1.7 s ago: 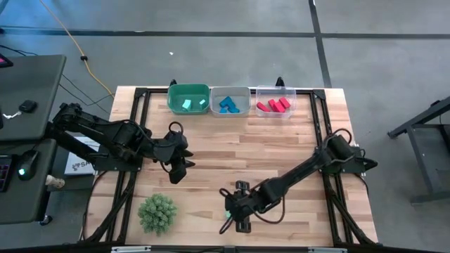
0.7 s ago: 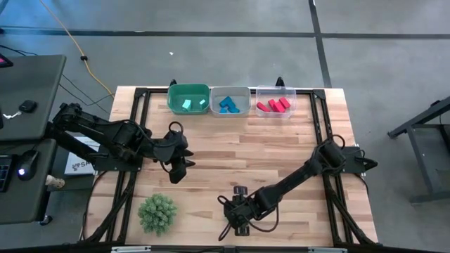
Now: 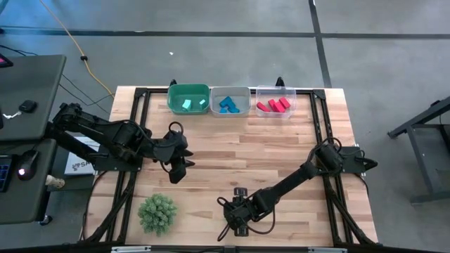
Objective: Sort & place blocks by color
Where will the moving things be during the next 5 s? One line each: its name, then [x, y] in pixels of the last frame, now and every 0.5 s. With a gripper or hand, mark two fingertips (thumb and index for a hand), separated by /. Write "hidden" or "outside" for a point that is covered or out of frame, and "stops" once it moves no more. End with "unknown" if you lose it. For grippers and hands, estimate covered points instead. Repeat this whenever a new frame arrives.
mint green rectangular block: [229, 214] [229, 214] [228, 210] [221, 191] [213, 162] [212, 134] [209, 117] [207, 111] [205, 106] stops
robot's left gripper: [193, 157]/[195, 163] [193, 157]/[195, 163] [193, 157]/[195, 163] [190, 151]/[192, 156] [190, 125]/[194, 130] [187, 108]/[190, 111] [192, 103]/[195, 105] [198, 103]/[201, 104] [199, 104]/[202, 105] stops
robot's right gripper: [231, 219]/[231, 209] [231, 218]/[231, 212] [231, 216]/[231, 210] [223, 199]/[223, 194] [215, 166]/[216, 161] [211, 139]/[213, 134] [210, 119]/[213, 114] [207, 113]/[209, 108] [205, 110]/[206, 105] [203, 112]/[205, 107] [204, 109]/[206, 103]

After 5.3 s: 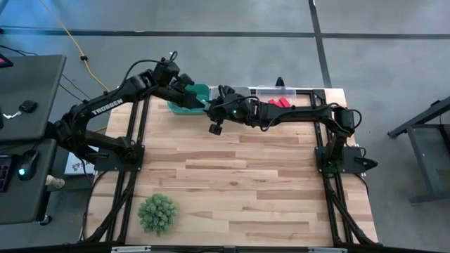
mint green rectangular block: [204, 105] [204, 104] [204, 104] [201, 101] [196, 95] [187, 89] [194, 92] hidden hidden hidden [180, 105]
robot's left gripper: [202, 104]/[204, 105] [204, 103]/[204, 104] [205, 104]/[205, 104] [205, 104]/[205, 104] [200, 95]/[201, 95] [189, 93]/[189, 93] [192, 100]/[192, 100] [194, 105]/[194, 105] [194, 103]/[195, 104] stops
robot's right gripper: [204, 109]/[206, 104] [203, 109]/[205, 104] [204, 108]/[206, 102] [203, 109]/[207, 100] [208, 102]/[214, 93] [208, 101]/[214, 93] stops

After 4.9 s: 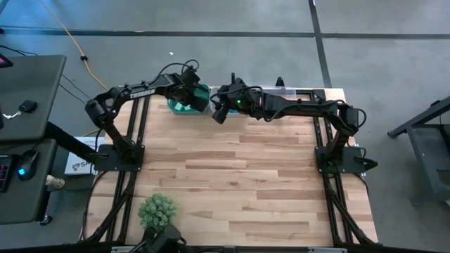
robot's left gripper: [194, 104]/[197, 106] [195, 97]/[198, 100] [192, 118]/[193, 122] [176, 133]/[176, 138] [170, 138]/[169, 142] [177, 140]/[176, 144] stops
robot's right gripper: [211, 100]/[217, 91] [213, 98]/[218, 89] [213, 95]/[219, 86] [209, 89]/[216, 81] [209, 89]/[216, 81] [223, 86]/[229, 78] [267, 81]/[274, 71] [288, 101]/[293, 93] [295, 123]/[296, 114] [289, 130]/[291, 122] [283, 137]/[284, 129]

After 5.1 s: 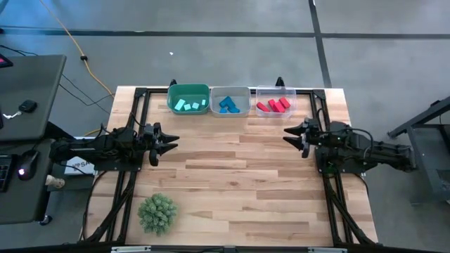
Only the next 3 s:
human hand: outside outside outside outside [1, 180]/[13, 173] [6, 174]/[17, 165] [13, 167]/[23, 155]

